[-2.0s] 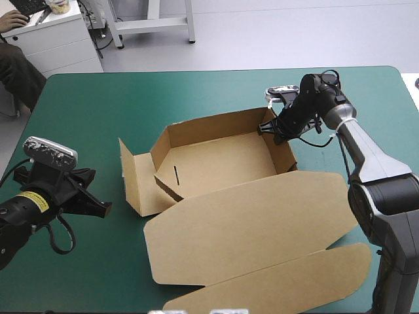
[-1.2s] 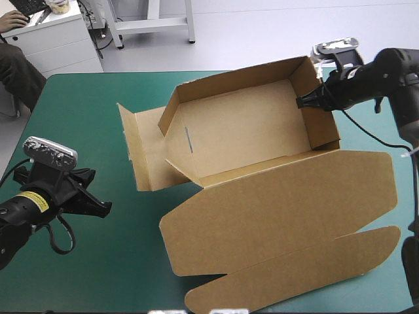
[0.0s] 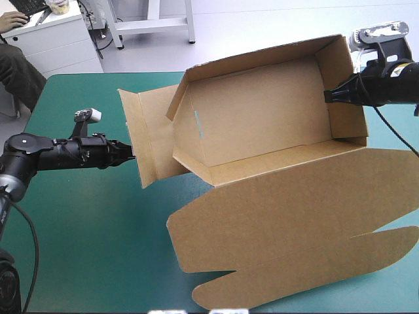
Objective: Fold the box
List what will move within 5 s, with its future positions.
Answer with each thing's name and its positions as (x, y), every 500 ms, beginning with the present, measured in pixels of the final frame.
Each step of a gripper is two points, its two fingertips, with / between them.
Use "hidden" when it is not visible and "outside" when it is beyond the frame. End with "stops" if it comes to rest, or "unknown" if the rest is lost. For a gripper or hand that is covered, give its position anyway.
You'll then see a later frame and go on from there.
brown cardboard box: (278, 169) (270, 172) (281, 171) (272, 164) (263, 158) (259, 153) (250, 153) (248, 164) (245, 190) (241, 211) (235, 215)
left gripper: (148, 155)/(147, 150) (170, 143)/(169, 140) (181, 131)/(180, 127) (185, 126)/(184, 122) (188, 121)/(188, 116) (200, 117)/(199, 110) (196, 116)/(192, 103) (188, 121)/(179, 109) (187, 137)/(175, 130) (189, 154)/(176, 150) (193, 160)/(183, 152)
right gripper: (335, 96)/(342, 92) (327, 95)/(335, 90) (331, 94)/(338, 89) (319, 91)/(327, 87) (308, 89)/(315, 85) (306, 87)/(314, 83) (300, 87)/(308, 83) (299, 95)/(307, 91) (291, 116)/(299, 113) (281, 136)/(288, 134) (268, 144)/(284, 141)

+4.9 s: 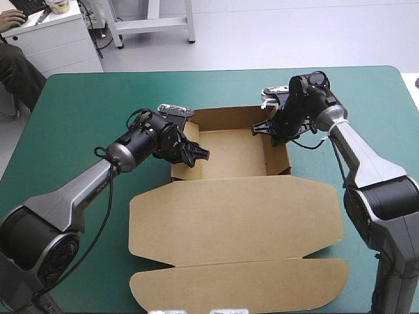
brown cardboard box: (236, 215) (234, 213) (234, 213) (234, 213) (234, 213) (235, 213) (250, 214) (307, 183) (340, 178) (357, 182) (359, 186)
left gripper: (192, 162)/(177, 157) (194, 155)/(196, 139) (174, 133)/(166, 118) (122, 188)/(108, 153) (99, 278)/(91, 238) (99, 292)/(92, 250) (100, 287)/(92, 245) (100, 287)/(92, 244) (100, 286)/(93, 243) (100, 285)/(94, 242) (102, 284)/(95, 240)
right gripper: (273, 144)/(281, 141) (256, 144)/(294, 138) (261, 131)/(300, 126) (261, 131)/(300, 126) (262, 138)/(298, 132) (270, 149)/(282, 145) (278, 145)/(284, 141) (346, 116)/(353, 113) (398, 119)/(400, 117) (413, 120)/(418, 123) (401, 104)/(418, 110)

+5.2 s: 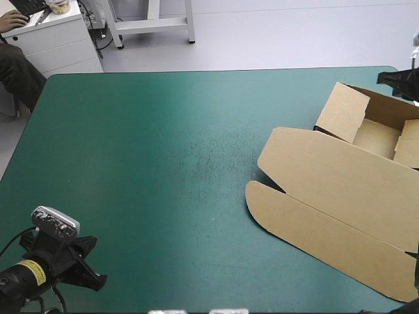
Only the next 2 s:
left gripper: (103, 283)/(96, 239) (108, 289)/(101, 249) (117, 289)/(111, 249) stops
right gripper: (395, 94)/(418, 100) (342, 136)/(368, 131) (323, 232)/(339, 211) (323, 288)/(335, 253) (323, 289)/(335, 254)

